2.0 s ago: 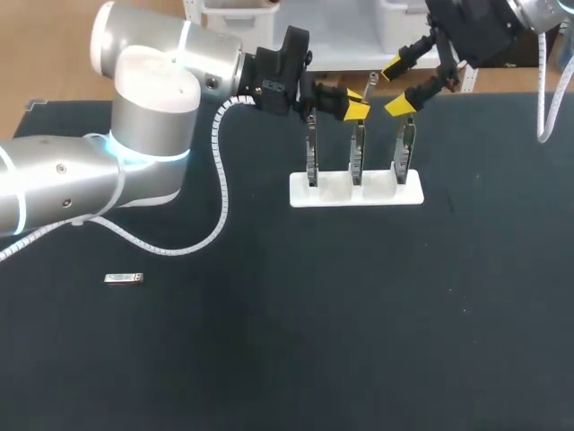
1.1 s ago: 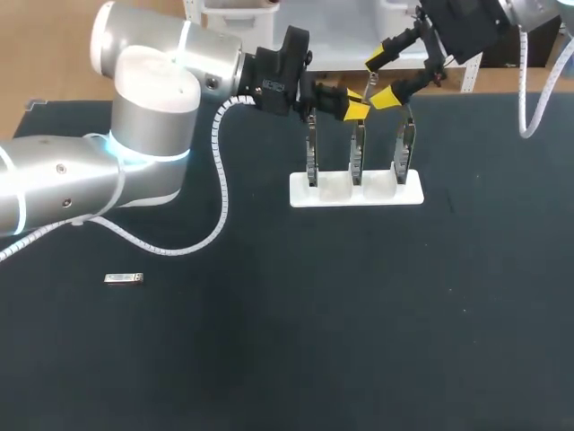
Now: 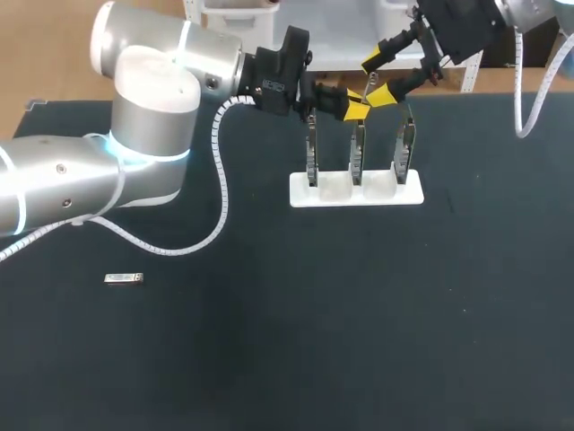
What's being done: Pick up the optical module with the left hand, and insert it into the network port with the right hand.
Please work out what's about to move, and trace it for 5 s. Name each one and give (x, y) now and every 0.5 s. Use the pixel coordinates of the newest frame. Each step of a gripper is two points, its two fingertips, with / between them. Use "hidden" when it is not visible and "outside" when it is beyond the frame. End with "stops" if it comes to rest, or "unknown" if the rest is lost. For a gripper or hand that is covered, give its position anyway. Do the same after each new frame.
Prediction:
robot's left gripper: (365, 106)/(366, 110) (365, 106)/(366, 110) (365, 105)/(366, 112) (363, 95)/(368, 122) (357, 86)/(362, 119) (336, 88)/(342, 124) (334, 91)/(340, 128) (336, 91)/(342, 128) (336, 91)/(343, 128) (338, 91)/(344, 127) (339, 96)/(345, 130)
robot's right gripper: (370, 99)/(364, 69) (367, 87)/(366, 81) (368, 88)/(367, 83) (366, 87)/(366, 82) (368, 89)/(367, 84) (369, 90)/(368, 85) (369, 91)/(368, 86) (369, 93)/(368, 87) stops

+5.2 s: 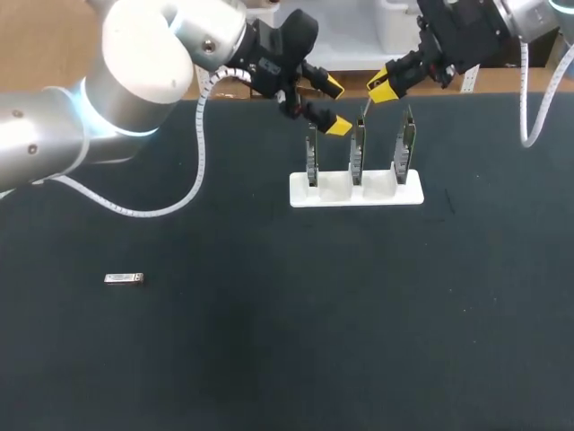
silver optical module: (370, 98) (371, 97) (371, 97) (369, 98) (367, 99) (364, 100) (363, 102) (362, 106) stops
robot's right gripper: (373, 95)/(372, 90) (373, 95)/(372, 90) (373, 94)/(372, 88) (370, 92)/(370, 87) (369, 93)/(368, 87) (366, 97)/(366, 92) (364, 98)/(363, 92) (363, 105)/(362, 100) (364, 102)/(363, 97) (360, 101)/(360, 95) (359, 101)/(359, 96)

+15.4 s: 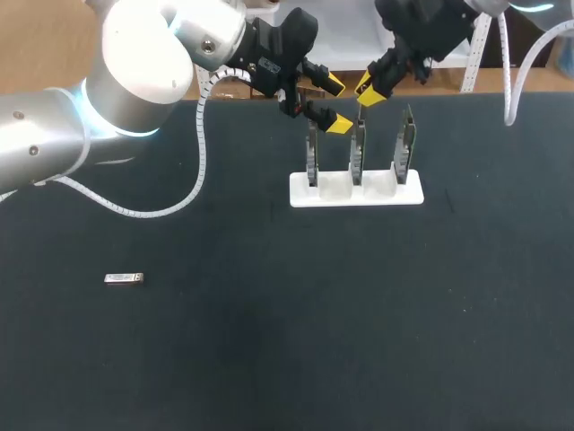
robot's right gripper: (362, 100)/(361, 94) (360, 101)/(358, 95) (362, 103)/(360, 97) (362, 104)/(361, 98) (361, 103)/(359, 97) (361, 104)/(360, 98) (362, 108)/(361, 102) (363, 111)/(360, 97) (380, 109)/(378, 77) (387, 102)/(387, 89) (378, 87)/(378, 87)

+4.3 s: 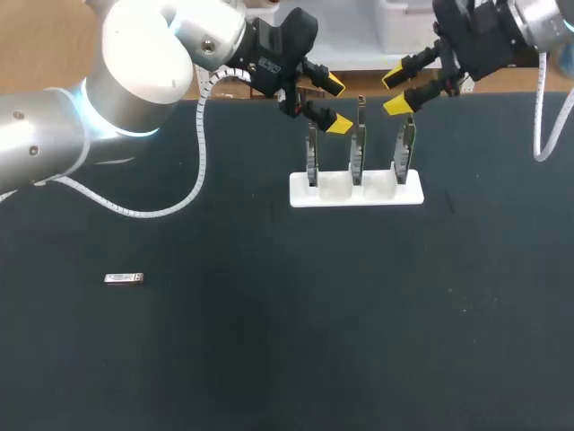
silver optical module: (361, 112) (361, 112) (361, 113) (361, 113) (361, 114) (361, 120) (360, 125) stops
robot's right gripper: (388, 108)/(387, 85) (384, 91)/(384, 90) (369, 84)/(369, 84) (356, 86)/(356, 86) (356, 95)/(356, 95) (357, 104)/(357, 103) (355, 108)/(355, 107) (356, 111)/(356, 110) (356, 113)/(356, 113) (356, 114)/(356, 114) (357, 99)/(357, 99)

